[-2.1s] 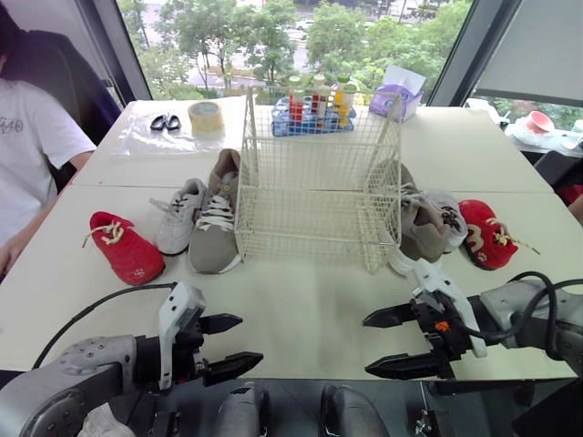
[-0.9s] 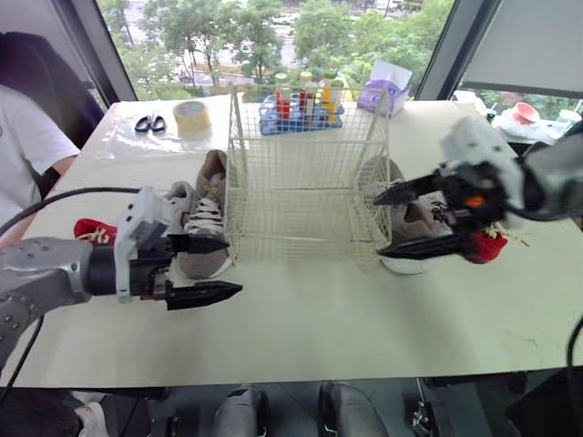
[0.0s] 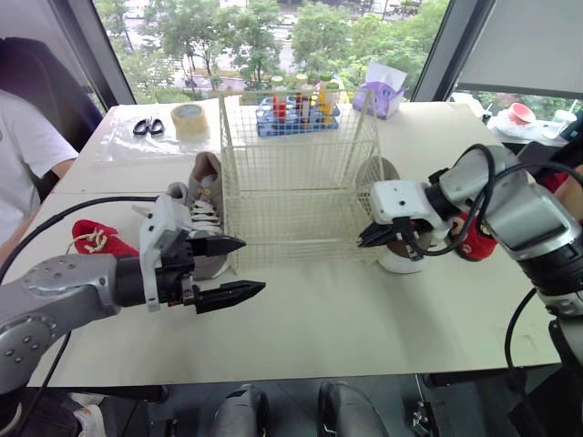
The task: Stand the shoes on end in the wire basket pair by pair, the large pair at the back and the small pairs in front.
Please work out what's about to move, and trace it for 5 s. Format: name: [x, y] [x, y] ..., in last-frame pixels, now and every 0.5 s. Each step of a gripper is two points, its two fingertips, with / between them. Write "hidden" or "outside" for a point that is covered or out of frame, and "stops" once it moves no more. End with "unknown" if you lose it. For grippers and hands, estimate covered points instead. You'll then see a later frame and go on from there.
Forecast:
white wire basket: [302, 183] [290, 182] [294, 180] [298, 180] [296, 180] [292, 179] stops
large gray sneaker: [394, 216] [389, 214] [396, 215] [400, 217] [397, 217] [421, 150] [416, 46] [296, 35] [263, 67] [263, 57] [241, 18]
large gray sneaker: [205, 219] [198, 219] [200, 218] [201, 218] [200, 219] [194, 220] stops
small white shoe: [425, 215] [420, 213] [425, 215] [428, 217] [426, 216] [428, 210] [433, 205] [428, 208] stops
left gripper: [247, 243]/[266, 284] [249, 241]/[268, 281] [258, 241]/[276, 275] [275, 251]/[295, 273] [274, 269]/[294, 294] [267, 256]/[283, 281] [215, 180]/[224, 202] [117, 46]/[123, 65] [158, 29]/[171, 34] [169, 45]/[178, 46] [166, 50]/[173, 44]
right gripper: [359, 237]/[357, 245] [345, 224]/[345, 237] [356, 195]/[349, 224] [436, 174]/[398, 186] [415, 218]/[390, 222] [435, 158]/[424, 162] [449, 46]/[438, 55] [375, 3]/[368, 14] [338, 38]/[332, 59] [363, 32]/[349, 36] [409, 7]/[399, 3]

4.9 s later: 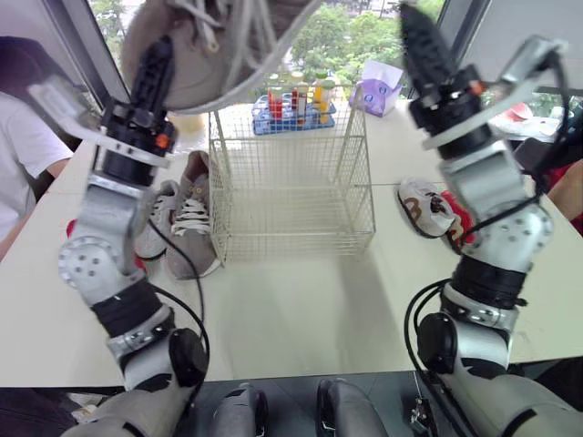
white wire basket: [291, 178] [291, 178] [291, 178] [293, 178] [286, 178] [292, 178] [293, 178] [294, 178] [300, 178] stops
large gray sneaker: [235, 16] [263, 24] [292, 32] [339, 7] [348, 41] [327, 80] [327, 94] [327, 107] [334, 113] [334, 112] [339, 111]
large gray sneaker: [192, 218] [192, 218] [192, 218] [194, 218] [188, 220] [192, 218] [193, 218] [195, 218] [198, 215] [198, 208] [161, 90]
small white shoe: [425, 208] [425, 208] [425, 208] [428, 208] [422, 206] [426, 208] [428, 208] [430, 208] [435, 210] stops
small white shoe: [157, 220] [157, 220] [157, 220] [159, 220] [152, 222] [156, 220] [157, 219] [158, 219] [163, 216] [161, 215] [168, 211]
left gripper: [160, 44]/[168, 37] [188, 77]/[196, 71] [216, 110]/[224, 106] [240, 157]/[251, 153] [216, 202]/[251, 215] [210, 211]/[244, 224] [191, 191]/[214, 200] [172, 172]/[183, 177] [185, 168]/[191, 172] [200, 173]/[204, 177] outside
right gripper: [412, 7]/[402, 3] [396, 5]/[387, 2] [381, 2]/[372, 1] [419, 0]/[410, 0] [377, 15]/[370, 17] [334, 82]/[329, 95] [331, 118]/[329, 149] [327, 154]/[329, 204] [319, 172]/[311, 231] [323, 163]/[309, 217] [339, 119]/[324, 167]

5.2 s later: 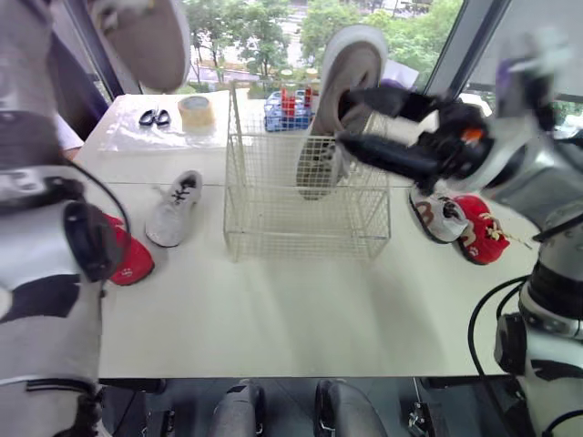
large gray sneaker: [137, 14] [236, 22] [278, 54] [274, 90] [270, 108] [272, 111] [271, 111] [267, 112] [263, 110] [261, 109] [257, 108]
small white shoe: [438, 212] [440, 213] [441, 213] [440, 213] [439, 213] [439, 214] [438, 215] [434, 214] hidden hidden [292, 12]
left gripper: outside [271, 0]/[278, 0] [269, 23]/[280, 26] [246, 63]/[276, 81] [235, 140]/[276, 169] [253, 225]/[287, 250] [259, 231]/[295, 255] [255, 224]/[290, 248] [189, 100]/[216, 110] [152, 0]/[171, 0] [207, 0]/[220, 0]
right gripper: [348, 93]/[334, 137] [392, 69]/[372, 106] [414, 52]/[394, 81] [404, 88]/[383, 112] [430, 149]/[399, 163] [474, 190]/[438, 195] [450, 209]/[426, 216] [445, 210]/[437, 216] outside outside [323, 2]/[317, 12]

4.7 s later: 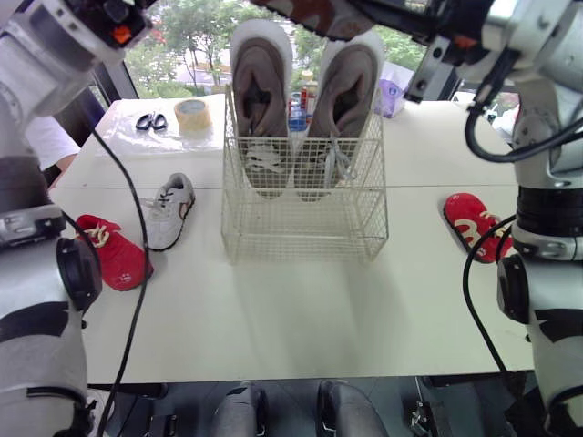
small white shoe: [314, 5] [278, 16] hidden [239, 2] [251, 18] [247, 5] [337, 59] [371, 135] [328, 180] [329, 185] [331, 185]
left gripper: [182, 0]/[200, 0] [223, 0]/[232, 0] [123, 0]/[132, 0] [206, 0]/[215, 0] [205, 32]/[215, 29] [233, 110]/[255, 107] [221, 163]/[251, 165] [204, 175]/[236, 179] [205, 176]/[236, 178] [157, 156]/[187, 152] [118, 142]/[130, 145]
right gripper: [351, 0]/[342, 0] [305, 3]/[301, 20] [460, 0]/[446, 0] [314, 0]/[301, 0] [332, 0]/[323, 0] [346, 0]/[336, 0] [393, 30]/[384, 37] [384, 88]/[380, 107] [353, 118]/[347, 168] [394, 24]/[391, 88] [355, 157]/[374, 218]

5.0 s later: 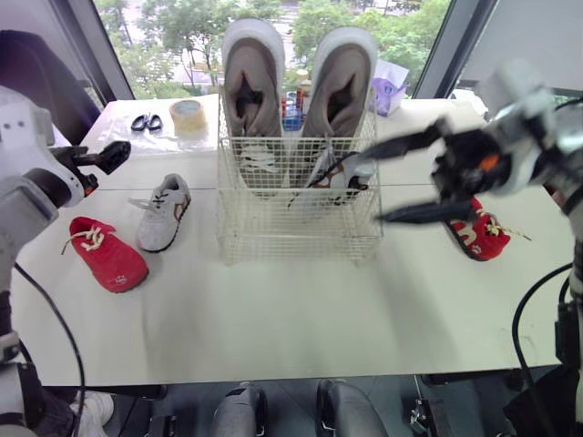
white wire basket: [299, 178] [300, 178] [301, 178] [306, 177] stops
large gray sneaker: [334, 113] [336, 112] [337, 112] [343, 111] [347, 112] [347, 113] stops
large gray sneaker: [256, 107] [257, 107] [258, 106] [265, 105] [269, 105] [269, 107] stops
small white shoe: [331, 185] [332, 185] [333, 185] [338, 184] stops
small white shoe: [164, 214] [164, 213] [164, 213] [154, 106] [197, 47] [271, 77] [271, 128] [271, 162] [272, 169] stops
left gripper: [118, 142]/[130, 145] [145, 165]/[153, 169] [171, 188]/[176, 193] [135, 74]/[143, 78] [172, 3]/[183, 5] [262, 29]/[275, 29] [267, 100]/[278, 101] [253, 152]/[274, 161] [218, 176]/[259, 197] [218, 206]/[240, 215] [247, 249]/[266, 270]
right gripper: [355, 157]/[374, 218] [353, 189]/[364, 250] [350, 221]/[353, 282] [346, 193]/[347, 248] [349, 181]/[347, 230] [358, 190]/[354, 235] [366, 192]/[360, 237] [372, 199]/[365, 242] [389, 204]/[379, 242] [466, 175]/[435, 192] [483, 210]/[450, 220]

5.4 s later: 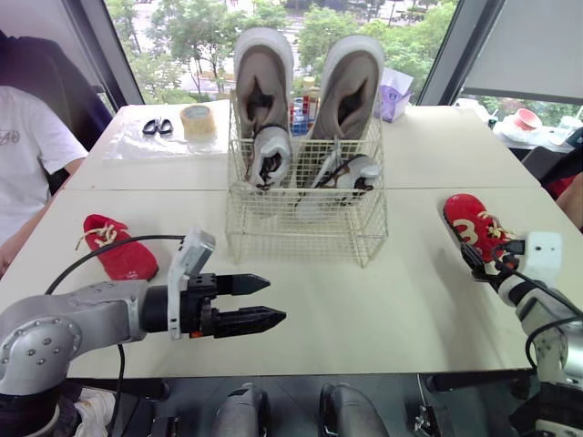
large gray sneaker: [342, 117] [335, 116] stops
large gray sneaker: [265, 112] [257, 111] stops
small red shoe: [476, 229] [510, 155] [579, 9] [342, 13] [293, 38] [280, 31] [267, 24] [256, 18] [248, 14] [264, 27] [278, 38]
left gripper: [271, 283]/[287, 315] [228, 218]/[246, 233] [178, 107]/[196, 110] [150, 0]/[173, 0] [228, 14]/[241, 11] [224, 21]/[235, 17] [219, 28]/[229, 22] [213, 28]/[221, 22] [202, 18]/[210, 12] [219, 40]/[228, 35] [232, 58]/[241, 53]
right gripper: [496, 239]/[462, 243] [526, 169]/[491, 176] [581, 9]/[551, 18] [364, 5]/[344, 54] [355, 5]/[326, 88] [344, 3]/[321, 54] [333, 1]/[315, 20] [324, 0]/[311, 0] [319, 0]/[308, 0] [328, 0]/[316, 0] [335, 0]/[323, 0]

